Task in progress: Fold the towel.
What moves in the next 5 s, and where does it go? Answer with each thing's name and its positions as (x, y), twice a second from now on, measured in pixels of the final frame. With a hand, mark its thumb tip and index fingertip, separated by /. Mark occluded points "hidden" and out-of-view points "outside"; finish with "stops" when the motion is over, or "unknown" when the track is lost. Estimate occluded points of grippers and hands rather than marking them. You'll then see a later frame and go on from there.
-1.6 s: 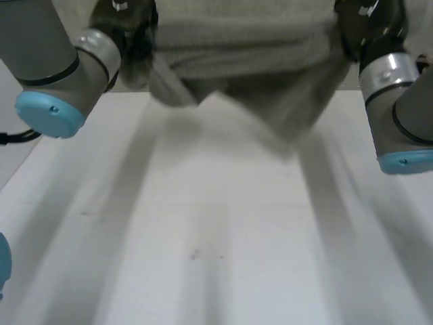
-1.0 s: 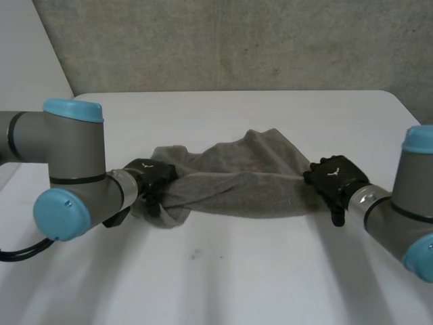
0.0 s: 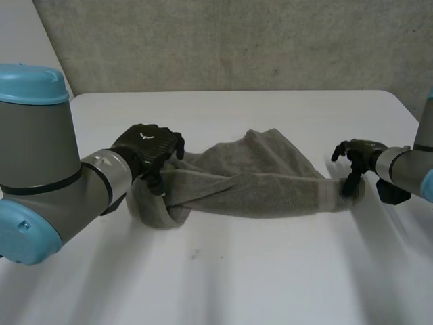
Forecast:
grey towel: (235, 181) (237, 180) (238, 178) (241, 179) (243, 181) (245, 181) (249, 184) (254, 192) (249, 110) (242, 159) (241, 175)
left robot hand: (160, 193)/(180, 157) (165, 178)/(179, 144) (171, 163)/(179, 131) (171, 186)/(175, 160) (167, 181)/(173, 153) (160, 186)/(167, 169) (143, 183)/(152, 171) (120, 172)/(131, 161) (118, 84)/(130, 75) (123, 186)/(138, 170) (136, 222)/(163, 188)
right robot hand: (346, 194)/(334, 160) (355, 181)/(342, 155) (364, 168)/(350, 150) (374, 168)/(361, 153) (376, 172)/(363, 156) (381, 170)/(368, 156) (382, 169)/(368, 155) (380, 169)/(364, 154) (374, 93)/(361, 75) (363, 177)/(352, 160) (354, 207)/(351, 191)

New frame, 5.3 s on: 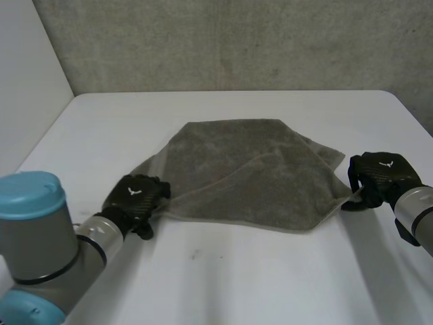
grey towel: (241, 175) (241, 175) (242, 171) (246, 135) (240, 181) (237, 41) (233, 165) (237, 173) (238, 180) (237, 191) (232, 153)
left robot hand: (148, 236)/(166, 198) (155, 220)/(166, 199) (145, 219)/(154, 199) (78, 132)/(97, 102) (100, 140)/(113, 126) (84, 30)/(93, 12) (111, 194)/(120, 177) (106, 227)/(118, 204) (99, 238)/(113, 214) (42, 217)/(60, 184) (56, 171)/(71, 145)
right robot hand: (345, 207)/(354, 192) (344, 209)/(354, 195) (359, 199)/(374, 185) (432, 102)/(432, 80) (388, 122)/(375, 110) (407, 39)/(396, 26) (361, 190)/(349, 177) (386, 207)/(373, 194) (392, 217)/(378, 204) (432, 169)/(422, 157) (411, 152)/(400, 139)

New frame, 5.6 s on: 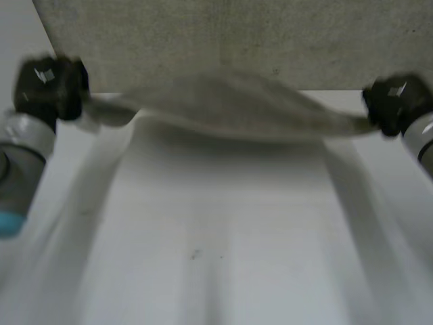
grey towel: (227, 108) (235, 171) (238, 207) (237, 199) (237, 199) (237, 199) (253, 201) (280, 205) (267, 202) (241, 207) (244, 207)
left robot hand: (73, 115)/(85, 98) (76, 175)/(91, 155) (99, 197)/(111, 177) (119, 175)/(133, 146) (104, 179)/(119, 120) (109, 194)/(118, 129) (110, 201)/(117, 133) (111, 202)/(118, 134) (110, 200)/(118, 131) (124, 197)/(133, 128) (183, 201)/(197, 137)
right robot hand: (386, 131)/(373, 118) (391, 174)/(376, 161) (370, 188)/(357, 175) (353, 176)/(335, 144) (374, 160)/(355, 110) (378, 207)/(360, 172) (395, 205)/(379, 180) (421, 170)/(408, 152) (291, 157)/(275, 138) (205, 236)/(184, 204) (326, 232)/(311, 210)

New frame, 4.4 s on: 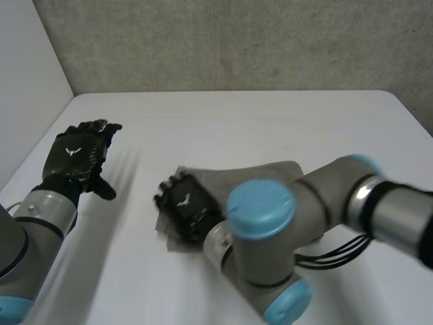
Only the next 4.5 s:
grey towel: (240, 207) (243, 207) (218, 212) (214, 216) (211, 217) (211, 217) (254, 199) hidden hidden hidden
left robot hand: (112, 196)/(120, 127) (171, 200)/(184, 136) (150, 193)/(160, 121) (168, 184)/(178, 113) (179, 240)/(181, 186) (146, 169)/(149, 91) (127, 125)/(130, 32) (129, 124)/(131, 30) (129, 125)/(132, 30) (131, 127)/(133, 35)
right robot hand: (181, 237)/(158, 203) (302, 232)/(285, 209) (200, 220)/(180, 190) (245, 219)/(219, 165) (235, 234)/(216, 189) (294, 146)/(281, 77) (327, 94)/(318, 12) (325, 97)/(313, 16) (328, 68)/(320, 64) (329, 68)/(321, 62)

